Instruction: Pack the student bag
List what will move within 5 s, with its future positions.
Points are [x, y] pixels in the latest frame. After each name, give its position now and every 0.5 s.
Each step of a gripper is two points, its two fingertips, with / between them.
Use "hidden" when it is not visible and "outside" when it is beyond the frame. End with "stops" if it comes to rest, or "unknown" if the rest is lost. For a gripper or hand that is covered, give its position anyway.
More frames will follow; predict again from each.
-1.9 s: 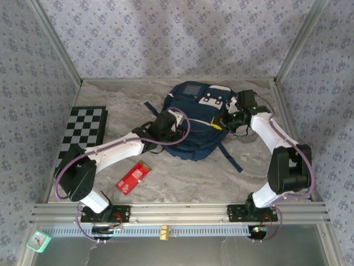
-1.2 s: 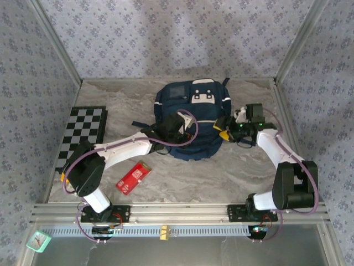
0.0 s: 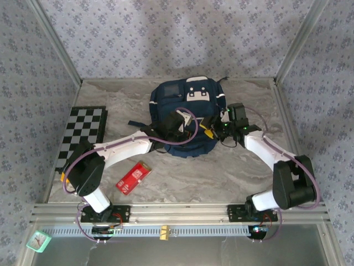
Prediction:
navy blue backpack: [188, 116] [190, 115] [191, 115] [192, 115] [193, 115] [197, 116] [201, 116] [205, 116] stops
robot's left gripper: [188, 135]/[188, 135] [186, 136]/[186, 136] [174, 140]/[174, 140] [194, 136]/[202, 138] [196, 135]/[202, 136] [191, 136]/[191, 137] [180, 130]/[180, 130] [163, 130]/[164, 130] [195, 132]/[203, 134] [194, 136]/[202, 138] [196, 137]/[201, 138]
robot's right gripper: [201, 124]/[205, 131] [206, 125]/[206, 126] [214, 121]/[215, 121] [211, 120]/[212, 121] [210, 121]/[211, 121] [213, 121]/[213, 121] [217, 122]/[217, 122] [224, 119]/[224, 119] [223, 118]/[224, 119] [223, 117]/[223, 118] [222, 116]/[222, 116]

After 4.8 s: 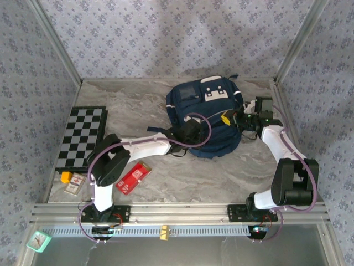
navy blue backpack: [206, 116] [203, 116] [198, 116] [194, 115] [192, 114] stops
flat red packet: [133, 178] [133, 178] [133, 178] [133, 178] [133, 178] [133, 178] [133, 178] [134, 178] [138, 175] [140, 173] [143, 172]
robot's left gripper: [194, 139]/[201, 140] [198, 137]/[198, 137] [188, 139]/[188, 139] [174, 137]/[174, 137] [168, 126]/[168, 126] [151, 135]/[161, 134] [123, 165]/[140, 157] [113, 187]/[131, 175] [127, 177]/[140, 167] [123, 177]/[135, 168] [126, 178]/[135, 171]
robot's right gripper: [222, 116]/[222, 117] [221, 116]/[221, 116] [213, 115]/[213, 116] [215, 114]/[215, 115] [213, 117]/[213, 117] [216, 119]/[222, 125] [183, 146]/[193, 148] [169, 156]/[179, 157] [164, 158]/[174, 159] [155, 160]/[165, 160] [150, 162]/[161, 162]

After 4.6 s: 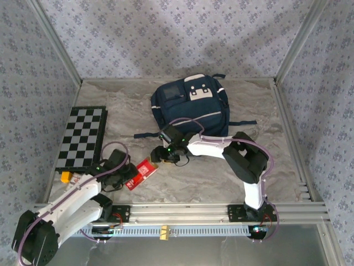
flat red packet: [140, 173] [144, 172] [144, 171] [145, 170] [150, 160] [155, 151] [174, 141] [203, 130] [231, 119] [230, 126] [211, 122]
robot's left gripper: [123, 180]/[134, 172] [127, 178]/[135, 171] [127, 178]/[135, 171] [128, 176]/[137, 170] [130, 174]/[138, 168] [131, 167]/[141, 159] [132, 126]/[146, 123] [175, 120]/[189, 131] [185, 117]/[194, 128] [188, 114]/[190, 115] [189, 109]/[189, 110]
robot's right gripper: [154, 160]/[164, 161] [150, 162]/[161, 163] [150, 161]/[157, 161] [147, 162]/[155, 164] [156, 157]/[158, 158] [160, 152]/[160, 152] [194, 116]/[194, 116] [241, 110]/[242, 111] [246, 118]/[246, 118] [245, 124]/[245, 124] [216, 117]/[216, 117]

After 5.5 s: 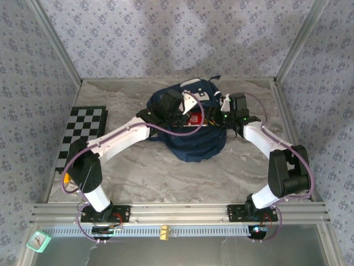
navy blue backpack: [190, 119] [190, 119] [190, 119] [190, 119] [190, 119] [190, 119] [194, 118] [202, 117] stops
robot's left gripper: [187, 110]/[187, 110] [187, 112]/[188, 112] [187, 112]/[188, 113] [187, 112]/[190, 115] [159, 111]/[169, 110] [162, 121]/[169, 116] [174, 117]/[174, 117] [187, 124]/[187, 124] [191, 125]/[191, 125] stops
robot's right gripper: [203, 114]/[207, 118] [214, 122]/[219, 125] [204, 128]/[204, 128] [209, 119]/[211, 120] [209, 132]/[216, 134] [194, 133]/[201, 136] [203, 127]/[210, 131] [214, 120]/[224, 123] [202, 144]/[211, 145] [197, 141]/[202, 142] [198, 141]/[202, 142]

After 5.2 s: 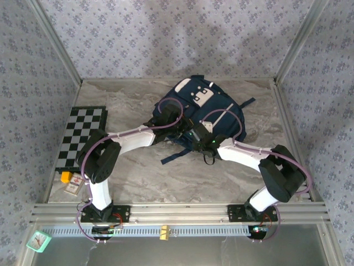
navy blue backpack: [201, 116] [201, 116] [201, 116] [201, 116] [198, 115] [195, 115] [193, 115] [187, 115] [182, 116] stops
robot's left gripper: [192, 125]/[192, 125] [190, 124]/[190, 124] [188, 124]/[188, 124] [187, 124]/[187, 124] [179, 113]/[179, 112] [176, 132]/[182, 126] [182, 133]/[182, 133] [165, 128]/[165, 128] [155, 122]/[155, 122] stops
robot's right gripper: [199, 142]/[201, 142] [203, 141]/[203, 141] [215, 142]/[215, 142] [215, 142]/[215, 142] [198, 142]/[199, 142] [188, 141]/[189, 141] [194, 141]/[195, 141] [222, 136]/[222, 136] [206, 137]/[213, 136] [194, 132]/[201, 130] [191, 137]/[196, 136]

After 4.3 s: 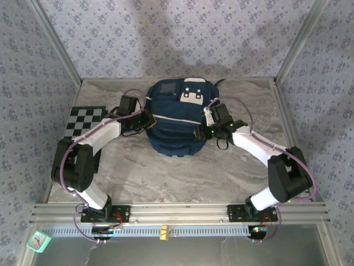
robot's left gripper: [154, 122]/[154, 122] [153, 122]/[153, 122] [153, 122]/[153, 121] [147, 116]/[150, 113] [164, 131]/[170, 122] [173, 134]/[175, 129] [170, 129]/[170, 129] [166, 129]/[170, 124] [107, 126]/[124, 116] [96, 129]/[115, 126] [98, 129]/[117, 127]
robot's right gripper: [198, 132]/[207, 131] [192, 135]/[198, 134] [192, 138]/[195, 137] [185, 137]/[186, 137] [183, 139]/[183, 139] [183, 138]/[184, 138] [194, 132]/[195, 132] [197, 125]/[205, 124] [248, 127]/[267, 135] [239, 125]/[258, 127] [236, 128]/[255, 129]

